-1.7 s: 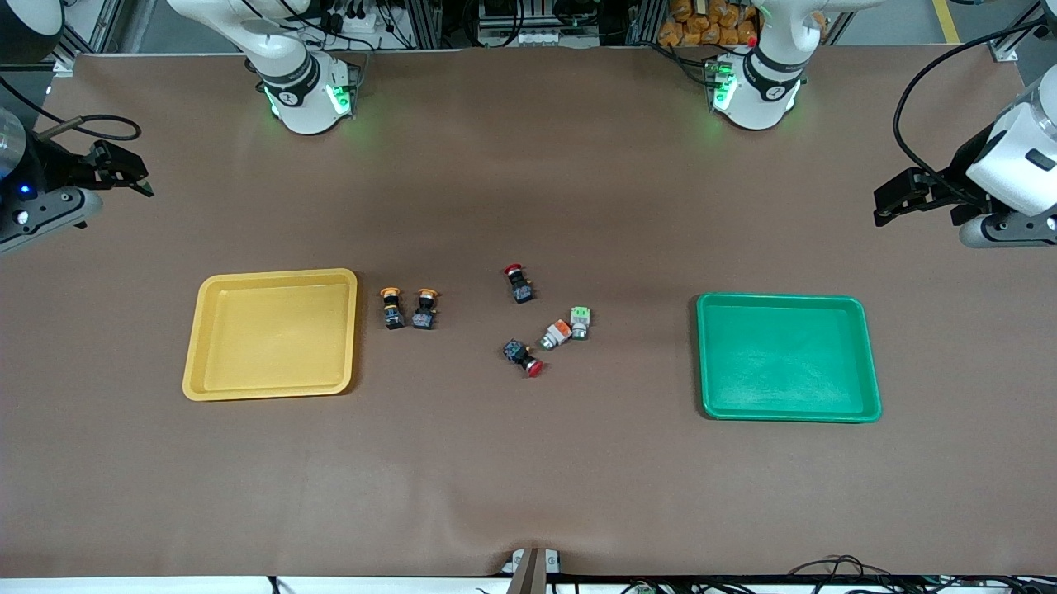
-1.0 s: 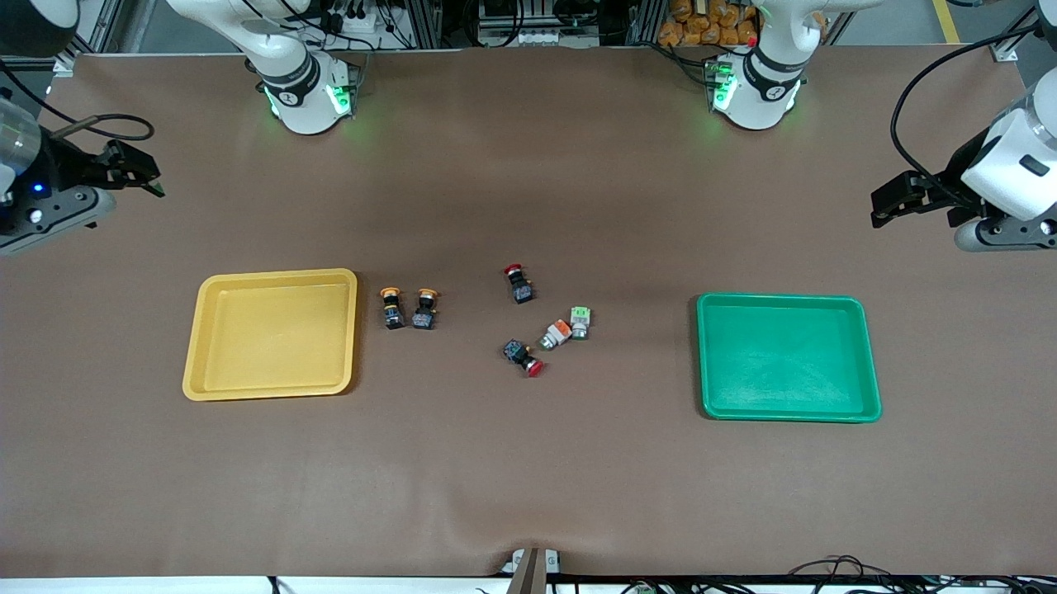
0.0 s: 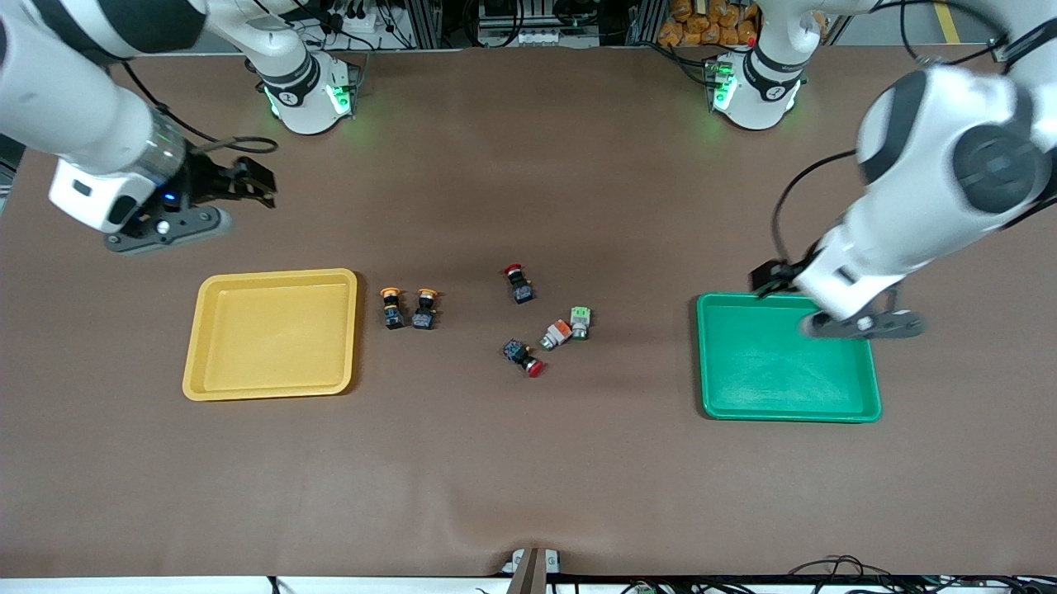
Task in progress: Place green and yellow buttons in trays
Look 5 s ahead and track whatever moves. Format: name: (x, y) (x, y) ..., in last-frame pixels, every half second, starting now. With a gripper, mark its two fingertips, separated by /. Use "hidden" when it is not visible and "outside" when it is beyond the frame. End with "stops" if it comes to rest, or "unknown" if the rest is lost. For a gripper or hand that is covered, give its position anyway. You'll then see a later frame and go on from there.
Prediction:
yellow-capped black button: (391, 307) (391, 307) (391, 307) (391, 307) (391, 307) (391, 307) (391, 306) (391, 303) (369, 294) (329, 294) (295, 308)
white button with green block: (580, 322) (580, 322) (580, 322) hidden hidden hidden hidden hidden hidden (812, 366) (837, 353)
robot's left gripper: (765, 294)/(826, 294) (656, 324)/(712, 325) (572, 311)/(619, 317) (565, 309)/(608, 315) (564, 314)/(606, 319) (581, 322)/(600, 325) (581, 332)/(600, 334) (635, 333)/(659, 332) (717, 355)/(741, 351) (820, 367)/(843, 359) (823, 353)/(844, 347)
robot's right gripper: (209, 218)/(270, 202) (314, 254)/(368, 243) (356, 307)/(402, 298) (362, 325)/(406, 315) (365, 325)/(408, 314) (369, 319)/(410, 308) (384, 317)/(406, 310) (387, 319)/(402, 314) (372, 305)/(387, 301) (301, 318)/(316, 312) (290, 331)/(305, 325)

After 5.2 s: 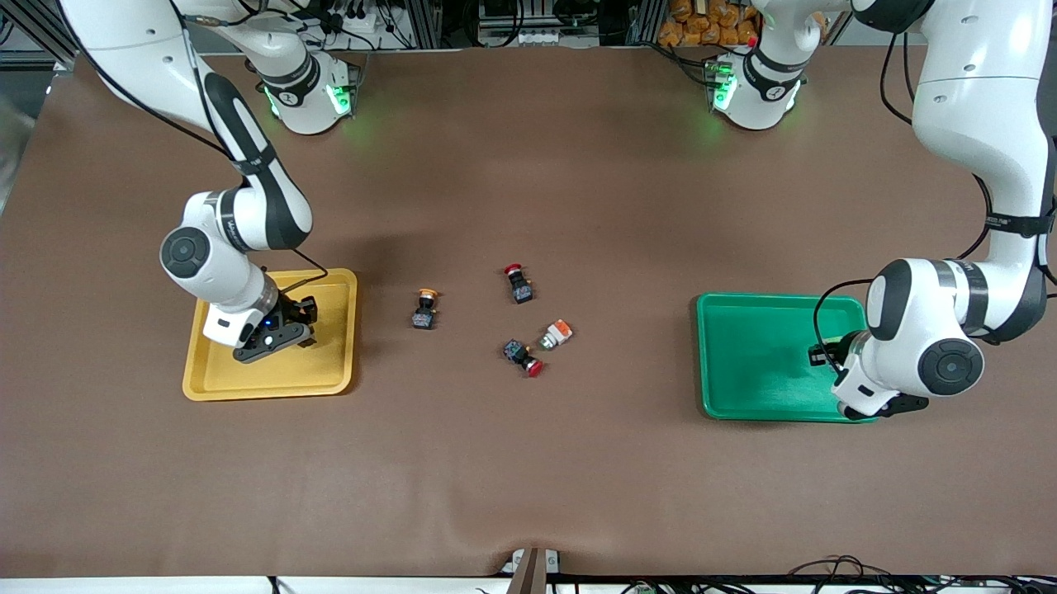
yellow-capped black button: (424, 309) (424, 309) (424, 309) (424, 309) (424, 309) (424, 309) (424, 309) (424, 309) (424, 308) (413, 294) (359, 291)
robot's left gripper: (821, 351)/(842, 346) (819, 362)/(864, 354) (745, 367)/(797, 368) (609, 334)/(657, 349) (560, 342)/(604, 356) (543, 329)/(585, 343) (533, 316)/(573, 329) (538, 319)/(577, 332) (548, 323)/(568, 330) (550, 325)/(567, 330) (579, 338)/(599, 342)
robot's right gripper: (294, 336)/(309, 330) (291, 339)/(313, 329) (279, 341)/(320, 322) (320, 324)/(362, 311) (389, 299)/(431, 293) (405, 305)/(445, 302) (409, 306)/(449, 302) (416, 310)/(436, 308) (419, 310)/(433, 309) (409, 299)/(424, 299) (350, 303)/(366, 300)

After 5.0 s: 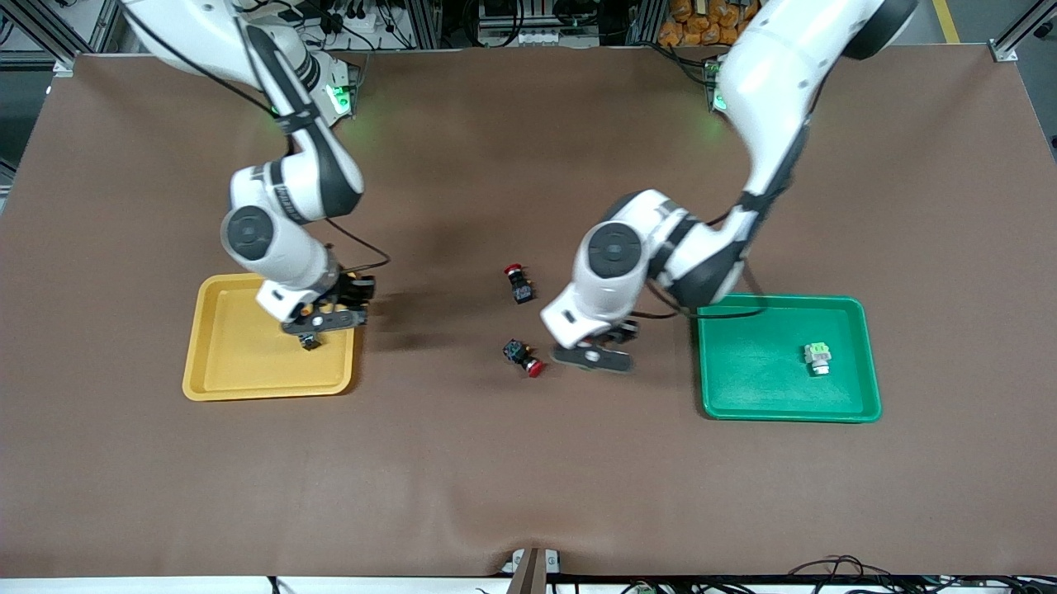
yellow-capped black button: (355, 290) (281, 298) (251, 313) (254, 333) stops
robot's left gripper: (584, 340)/(605, 343) (721, 366)/(743, 362) (740, 356)/(762, 350) (762, 375)/(814, 366) (801, 361)/(860, 358) (856, 334)/(919, 332) (882, 301)/(950, 297) (880, 232)/(951, 233) (883, 221)/(953, 222) (901, 215)/(973, 216) (903, 217)/(976, 218)
robot's right gripper: (346, 303)/(362, 301) (281, 309)/(296, 304) (245, 314)/(260, 308) (247, 334)/(262, 328) (248, 339)/(266, 331) (234, 343)/(273, 323) (193, 336)/(236, 312) (179, 296)/(229, 274) (156, 246)/(210, 223) (145, 217)/(200, 196) (137, 212)/(193, 193)

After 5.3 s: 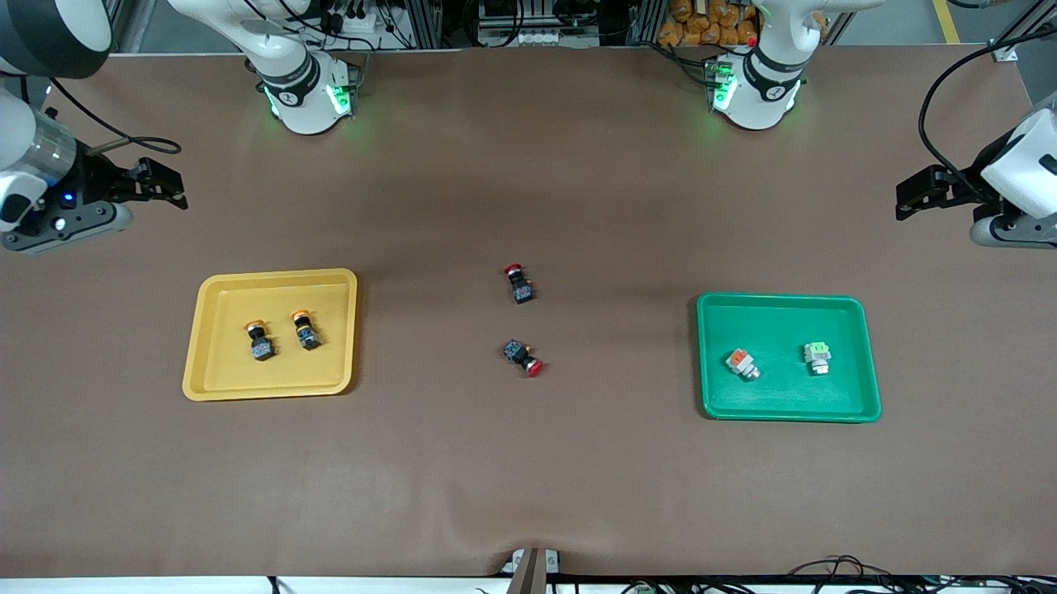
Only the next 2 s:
robot's right gripper: (125, 224)/(184, 204) (102, 212)/(167, 193) (101, 211)/(166, 193) (93, 217)/(161, 200) (89, 213)/(157, 196)

